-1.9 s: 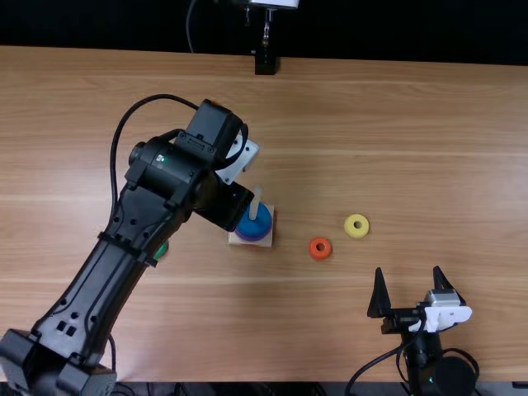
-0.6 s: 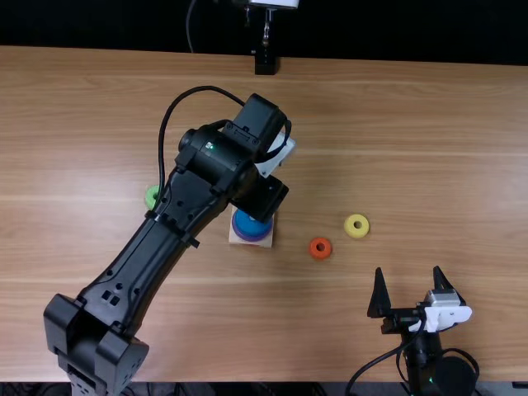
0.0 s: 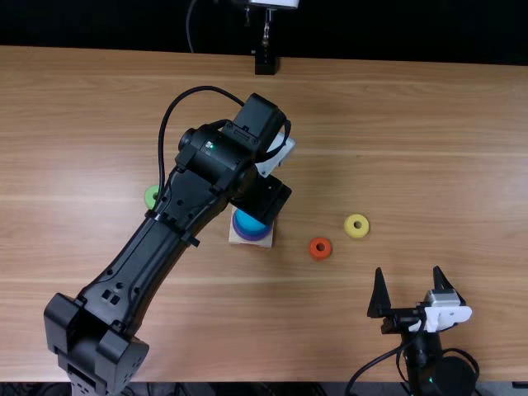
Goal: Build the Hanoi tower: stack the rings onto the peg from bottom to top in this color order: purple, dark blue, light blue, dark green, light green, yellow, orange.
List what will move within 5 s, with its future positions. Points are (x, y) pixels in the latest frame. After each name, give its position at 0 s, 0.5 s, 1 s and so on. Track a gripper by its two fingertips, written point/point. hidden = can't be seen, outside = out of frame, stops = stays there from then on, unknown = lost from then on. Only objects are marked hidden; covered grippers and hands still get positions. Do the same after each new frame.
dark green ring: hidden hidden (151, 245) (151, 245) (151, 245) hidden hidden hidden hidden (143, 238) hidden
robot's left gripper: (238, 184)/(276, 207) (222, 159)/(268, 183) (134, 128)/(191, 141) (129, 204)/(180, 214) (122, 219)/(172, 228) (127, 231)/(173, 243) (128, 240)/(174, 250) (138, 236)/(166, 243) (137, 225)/(166, 232) (127, 219)/(159, 226) (148, 197)/(182, 207)

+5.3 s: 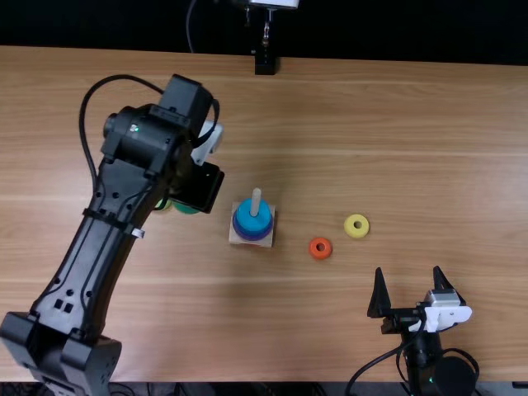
dark green ring: (187, 199) (210, 194) (233, 189) (249, 189) (252, 191) (255, 192) (254, 205) (254, 210) stops
robot's left gripper: (176, 186)/(210, 197) (213, 175)/(246, 188) (226, 168)/(259, 182) (239, 175)/(271, 189) (242, 176)/(274, 190) (245, 178)/(276, 192) (237, 175)/(280, 193) (181, 129)/(233, 139) (145, 150)/(195, 163) (130, 162)/(176, 176) (130, 174)/(175, 189)

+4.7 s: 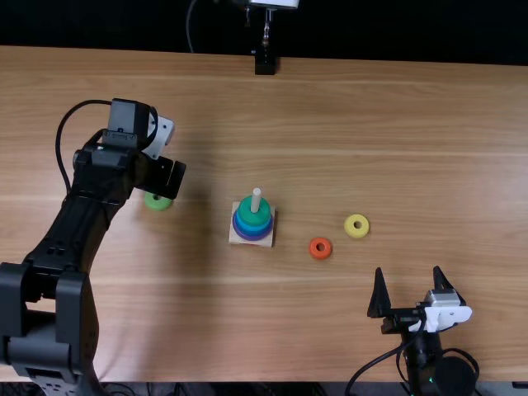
light green ring: (158, 198) (158, 198) (158, 198) hidden hidden (147, 189) hidden hidden hidden hidden hidden
robot's left gripper: (129, 162)/(175, 177) (131, 178)/(176, 193) (132, 182)/(175, 196) (132, 191)/(175, 205) (140, 197)/(165, 206) (133, 188)/(161, 197) (187, 158)/(217, 172) (221, 171)/(251, 185) (232, 179)/(261, 193) (238, 183)/(267, 198) (243, 189)/(272, 203)

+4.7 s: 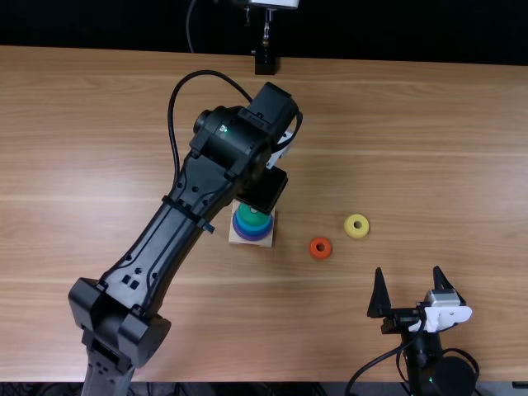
robot's left gripper: (240, 185)/(269, 199) (243, 188)/(272, 203) (233, 185)/(274, 202) (172, 131)/(227, 144) (90, 121)/(154, 126) (84, 224)/(142, 229) (90, 258)/(145, 264) (81, 262)/(136, 264) stops

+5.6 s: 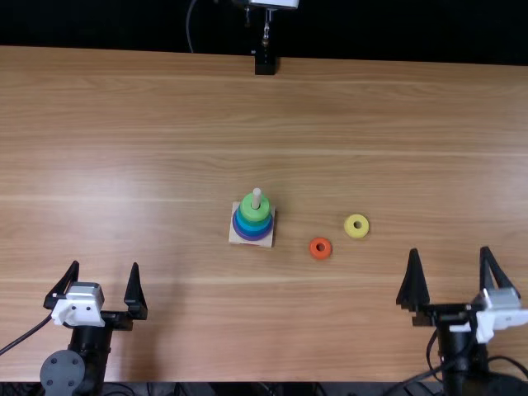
robot's right gripper: (415, 247)/(483, 244) (391, 181)/(453, 178) (362, 179)/(414, 176) (344, 202)/(391, 198) (332, 214)/(377, 207) (331, 223)/(375, 217) (338, 221)/(367, 217) (343, 226)/(367, 223) (323, 203)/(348, 197) (289, 171)/(316, 161) (260, 181)/(287, 168)

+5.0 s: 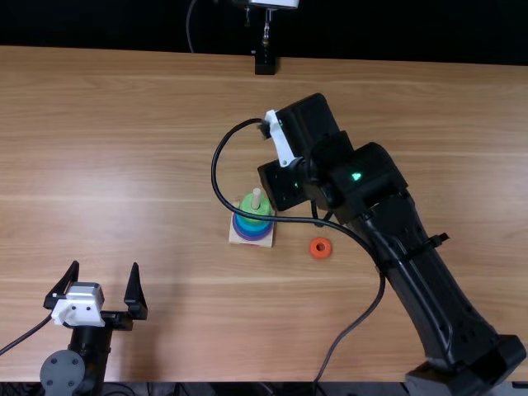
robot's right gripper: (260, 181)/(287, 168) (249, 186)/(274, 173) (238, 190)/(263, 176) (238, 190)/(263, 176) (235, 196)/(260, 182) (230, 195)/(262, 178) (219, 183)/(260, 161) (255, 154)/(305, 135) (281, 183)/(331, 167) (297, 246)/(342, 231) (295, 244)/(340, 230)

